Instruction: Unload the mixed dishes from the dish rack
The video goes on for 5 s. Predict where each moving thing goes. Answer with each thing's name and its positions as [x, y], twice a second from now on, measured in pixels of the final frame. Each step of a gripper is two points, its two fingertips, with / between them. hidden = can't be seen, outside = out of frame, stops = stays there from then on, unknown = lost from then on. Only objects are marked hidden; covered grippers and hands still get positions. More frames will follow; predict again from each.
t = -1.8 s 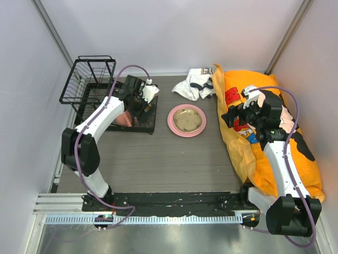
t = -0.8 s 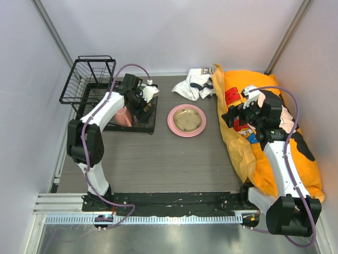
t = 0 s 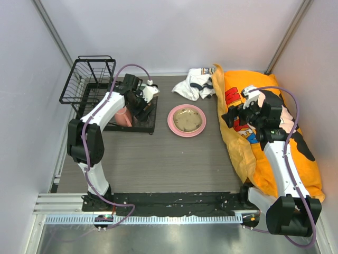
clear glass tumbler: [140, 120] [140, 119] [147, 113] [154, 107] [166, 98] [169, 96] [170, 98] [170, 100] [171, 102] [177, 109] [197, 122]
robot's left gripper: [139, 111]/[146, 120] [138, 110]/[146, 119] [136, 102]/[145, 111] [143, 98]/[151, 105] [158, 96]/[162, 97] [163, 92]/[162, 91] [163, 95]/[162, 94] [165, 97]/[164, 96] [165, 98]/[163, 97] [157, 96]/[157, 95] [145, 99]/[153, 102]
robot's right gripper: [223, 115]/[239, 107] [223, 115]/[239, 107] [223, 115]/[238, 108] [219, 114]/[233, 108] [199, 112]/[208, 106] [189, 109]/[195, 104] [181, 101]/[186, 96] [174, 99]/[175, 98] [175, 100]/[176, 100] [183, 106]/[183, 105] [206, 119]/[207, 118]

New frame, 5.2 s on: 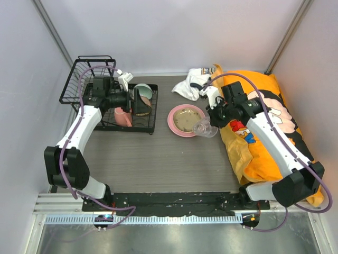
clear glass tumbler: [205, 128] [210, 146] [208, 146] stops
robot's left gripper: [141, 107]/[151, 110] [133, 110]/[145, 114] [131, 111]/[144, 116] [127, 111]/[141, 117] [118, 109]/[134, 117] [114, 112]/[131, 118] [118, 121]/[135, 125] [116, 118]/[134, 121] [117, 120]/[132, 121] [116, 119]/[131, 121] [113, 118]/[130, 120]
robot's right gripper: [212, 124]/[212, 123] [217, 144]/[217, 143] [213, 143]/[214, 142] [211, 144]/[214, 140] [207, 136]/[215, 127] [206, 128]/[216, 118] [207, 127]/[216, 118] [207, 132]/[216, 122] [206, 135]/[215, 125] [206, 137]/[214, 128] [206, 138]/[215, 129]

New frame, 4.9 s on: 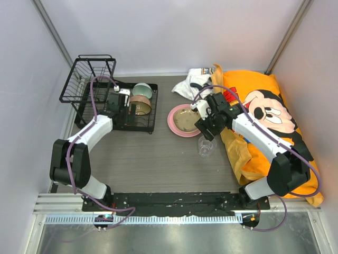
pink mug: hidden [123, 116] [123, 116] [123, 116] [123, 116] [123, 115] [123, 114] [125, 113] [126, 113] [127, 112] [129, 111]
robot's left gripper: [114, 119]/[130, 120] [115, 118]/[129, 120] [116, 118]/[128, 120] [111, 118]/[125, 119] [114, 118]/[125, 119] [114, 117]/[123, 118] [115, 116]/[121, 117] [119, 117]/[122, 117] [119, 117]/[122, 117] [121, 115]/[124, 116] [121, 114]/[124, 114]

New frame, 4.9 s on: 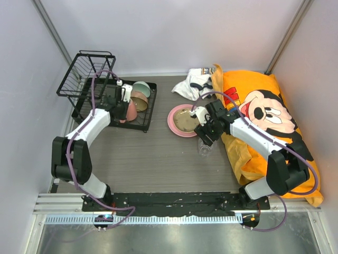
pink mug: [129, 111] [128, 110] [134, 107] [149, 97] [160, 91] [163, 94] [165, 96] [164, 96] [164, 96] [163, 96] [162, 100]
robot's left gripper: [121, 114]/[124, 115] [119, 113]/[122, 113] [124, 112]/[127, 113] [141, 107]/[143, 107] [154, 95]/[155, 95] [159, 101]/[160, 100] [159, 104]/[159, 104] [159, 104]/[159, 103] [159, 105]/[159, 104] [159, 105]/[159, 104] [155, 106]/[157, 103]
robot's right gripper: [205, 143]/[213, 134] [205, 143]/[213, 134] [203, 139]/[211, 130] [192, 117]/[204, 105] [187, 109]/[199, 98] [179, 102]/[188, 92] [174, 98]/[181, 90] [171, 96]/[176, 90] [168, 96]/[171, 93] [168, 96]/[169, 94] [168, 99]/[169, 97]

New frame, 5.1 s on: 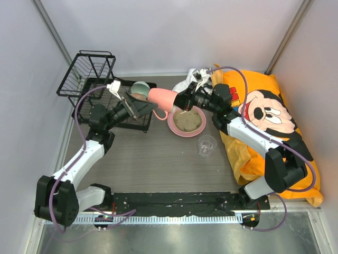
pink mug: [162, 101] [175, 110] [185, 122] [187, 137] [186, 143] [185, 145] stops
robot's left gripper: [154, 106]/[156, 104] [143, 107]/[152, 105] [130, 98]/[145, 101] [125, 101]/[142, 104] [125, 101]/[142, 104] [125, 102]/[142, 105] [125, 103]/[141, 106] [125, 103]/[141, 107] [124, 103]/[141, 107] [123, 98]/[140, 103] [124, 93]/[138, 105]
robot's right gripper: [168, 99]/[169, 98] [180, 103]/[181, 102] [188, 115]/[189, 114] [189, 130]/[190, 129] [187, 136]/[188, 135] [186, 138]/[187, 137] [186, 138]/[187, 136] [184, 139]/[187, 134] [183, 137]/[189, 128] [188, 126]/[196, 117] [191, 127]/[200, 118]

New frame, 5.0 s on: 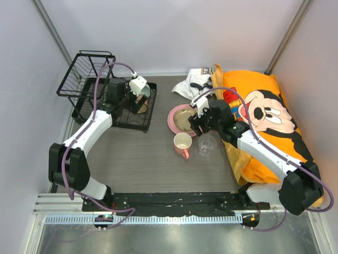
robot's left gripper: [124, 92]/[139, 104] [125, 93]/[136, 107] [127, 92]/[136, 103] [130, 95]/[134, 101] [129, 96]/[131, 98] stops

